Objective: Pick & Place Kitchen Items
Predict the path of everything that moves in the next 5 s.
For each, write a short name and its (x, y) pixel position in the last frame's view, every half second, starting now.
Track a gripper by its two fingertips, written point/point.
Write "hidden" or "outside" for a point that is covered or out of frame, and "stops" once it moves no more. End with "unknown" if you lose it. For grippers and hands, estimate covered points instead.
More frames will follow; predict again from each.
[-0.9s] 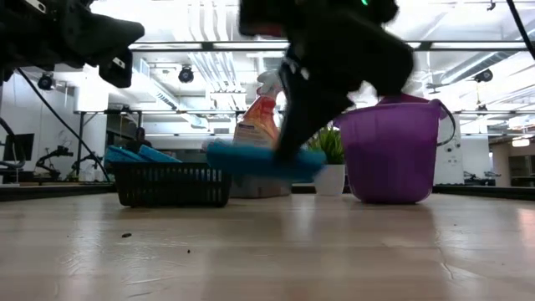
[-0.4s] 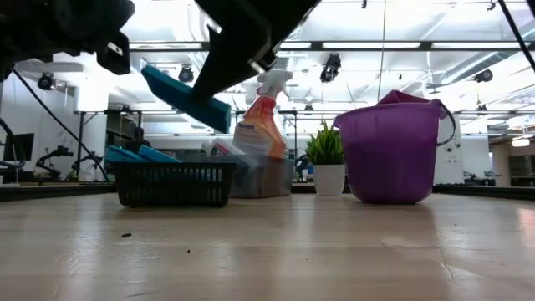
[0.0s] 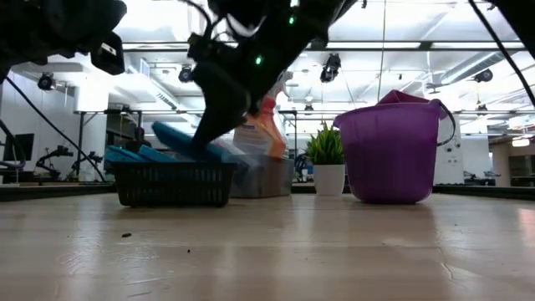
blue sponge: (196, 150) (183, 156) stops
robot's left gripper: (124, 6)/(123, 6) (124, 13)/(124, 12) (124, 16)/(124, 15) (125, 23)/(124, 22) (125, 24)/(124, 23) (131, 33)/(131, 33) (130, 50)/(130, 49) (116, 41)/(115, 41) (100, 54)/(99, 54) (97, 49)/(96, 48) (101, 63)/(101, 63)
robot's right gripper: (196, 143)/(196, 143) (190, 157)/(191, 157) (180, 146)/(195, 145) (103, 25)/(127, 47) outside outside outside/(407, 5) outside/(422, 15) outside/(442, 20) outside/(470, 24) (522, 31)/(459, 55)

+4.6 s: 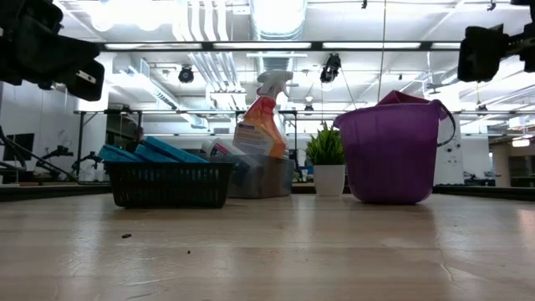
robot's left gripper: (96, 52)/(96, 51) (107, 75)/(107, 74) (122, 82)/(121, 81) stops
robot's right gripper: outside/(472, 35) (515, 35)/(455, 57) (442, 70)/(416, 83) (442, 75)/(414, 88) (442, 70)/(414, 85) stops

